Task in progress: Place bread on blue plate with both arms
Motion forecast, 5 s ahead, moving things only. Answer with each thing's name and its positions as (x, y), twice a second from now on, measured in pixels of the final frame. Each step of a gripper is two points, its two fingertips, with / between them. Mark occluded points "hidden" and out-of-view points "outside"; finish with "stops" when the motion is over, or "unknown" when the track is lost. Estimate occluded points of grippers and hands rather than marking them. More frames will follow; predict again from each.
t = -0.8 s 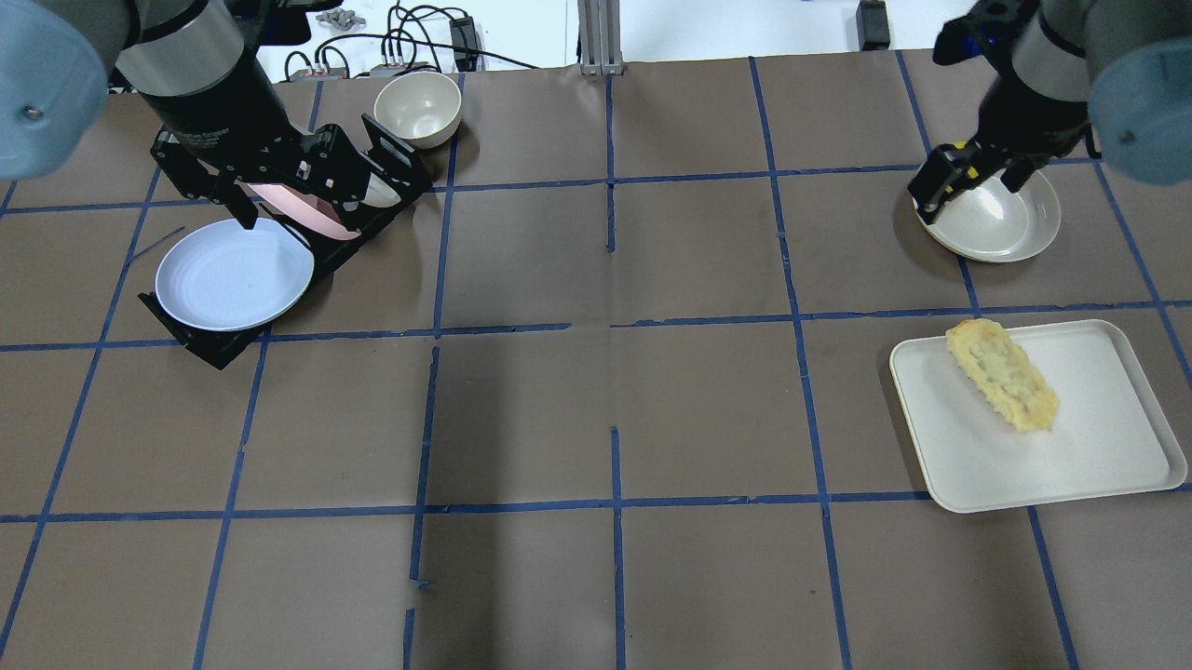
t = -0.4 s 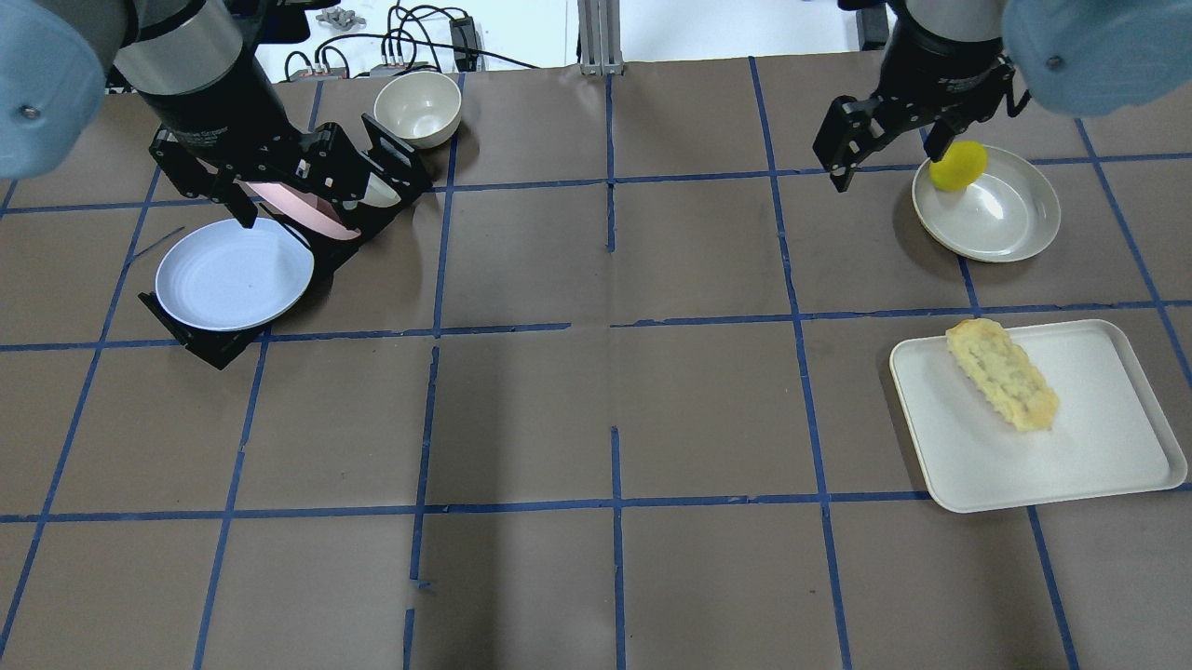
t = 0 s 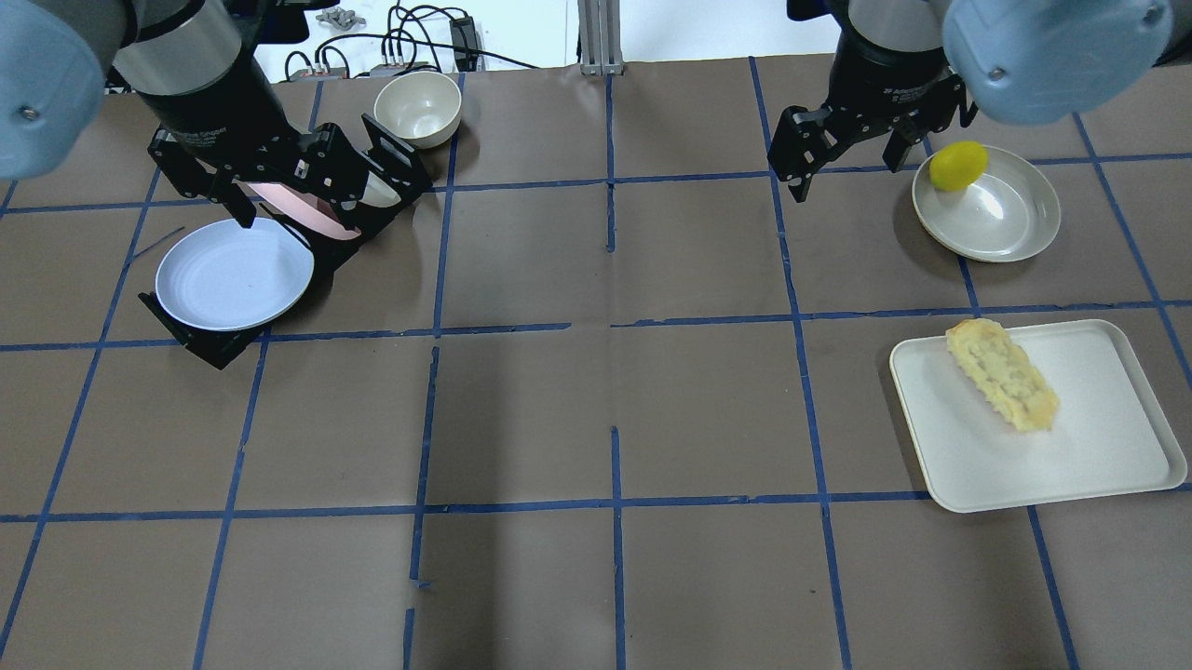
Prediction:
blue plate: (235, 272) (235, 272) (235, 272) (235, 272) (235, 272) (232, 271) (219, 271) (197, 276) (257, 290) (374, 305) (504, 307)
long yellow bread: (1002, 374) (1002, 374) (1002, 374) (1002, 374) (1002, 374) (1002, 377) (1002, 382) (1011, 355) (998, 306) (977, 278) (967, 270)
robot's left gripper: (255, 220)/(348, 222) (143, 222)/(222, 219) (108, 231)/(165, 229) (123, 230)/(167, 230) (165, 257)/(198, 252) (187, 265)/(193, 264) (171, 253)/(174, 253) (132, 256)/(136, 255) (198, 266)/(203, 266) (353, 278)/(358, 278) (474, 272)/(479, 273)
robot's right gripper: (798, 193)/(886, 166) (800, 200)/(886, 174) (836, 217)/(918, 189) (965, 288)/(1030, 259) (981, 343)/(1037, 313) (974, 361)/(1027, 334) (976, 380)/(1003, 367) (1002, 343)/(1015, 338) (985, 279)/(1001, 275) (951, 246)/(969, 241) (947, 242)/(966, 236)

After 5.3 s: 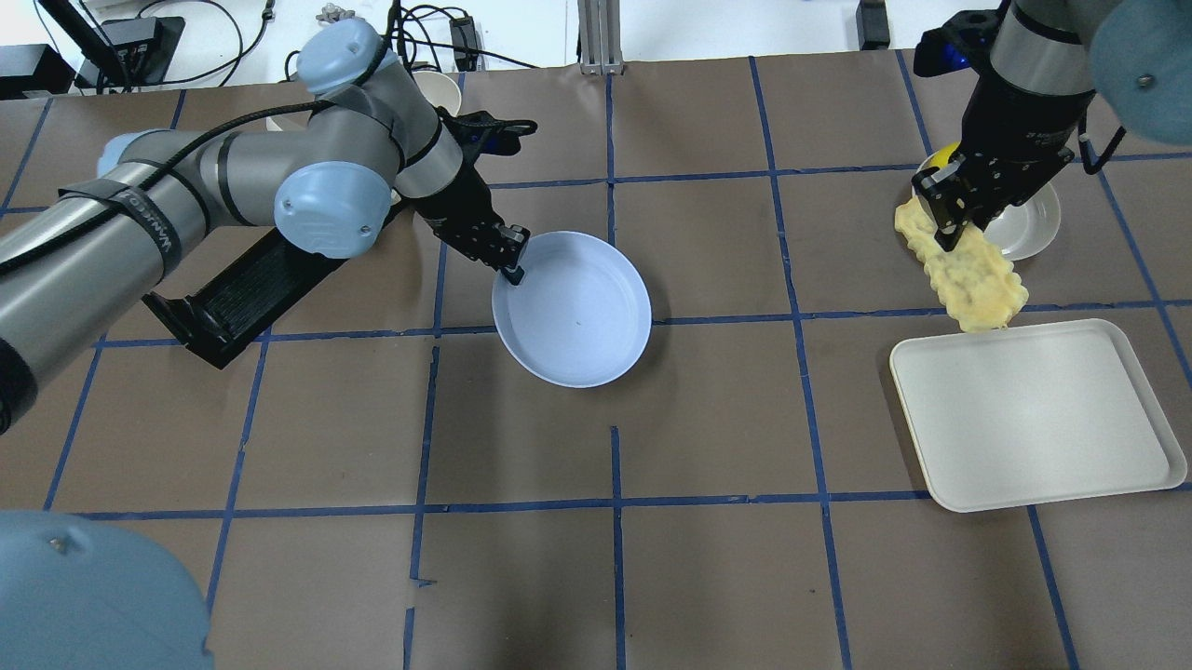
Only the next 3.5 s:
blue plate: (572, 309) (596, 315) (613, 318) stops
long yellow bread: (961, 266) (876, 285) (792, 296) (710, 292) (639, 288) (639, 281) stops
robot's left gripper: (513, 276)/(518, 277) (553, 279)/(557, 280) (503, 243)/(542, 251) (352, 218)/(419, 224) (273, 213)/(356, 223) (255, 221)/(346, 227) stops
robot's right gripper: (944, 244)/(964, 239) (906, 258)/(930, 252) (760, 276)/(786, 270) (647, 278)/(672, 274) (613, 272)/(639, 268) (601, 242)/(659, 231) (708, 214)/(774, 196) (831, 229)/(910, 212)

